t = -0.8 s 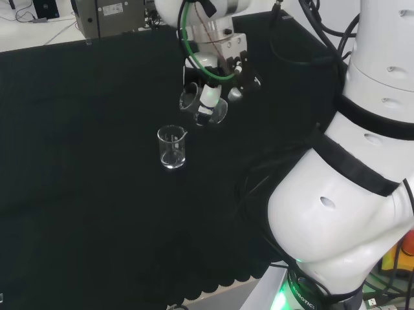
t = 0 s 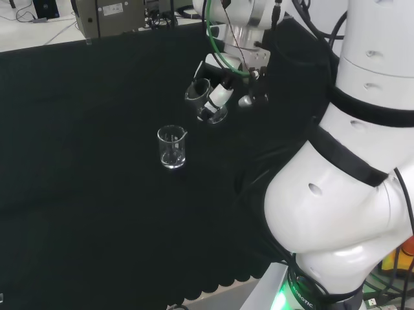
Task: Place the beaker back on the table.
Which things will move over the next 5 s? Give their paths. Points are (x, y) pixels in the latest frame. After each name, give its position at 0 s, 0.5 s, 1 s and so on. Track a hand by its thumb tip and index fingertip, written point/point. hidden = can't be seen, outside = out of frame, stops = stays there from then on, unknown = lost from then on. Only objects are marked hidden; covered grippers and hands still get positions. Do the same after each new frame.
clear glass beaker: (206, 101) (206, 102) (202, 104) (198, 108) (195, 110) (193, 111) (193, 111) (193, 112) (191, 112) stops
white robot hand: (201, 118)/(195, 90) (201, 115)/(196, 90) (196, 117)/(192, 92) (192, 119)/(189, 95) (190, 120)/(187, 97) (188, 122)/(185, 97) (188, 123)/(184, 97) (188, 124)/(183, 96) (186, 118)/(181, 91) (185, 107)/(181, 78) (186, 93)/(181, 61)

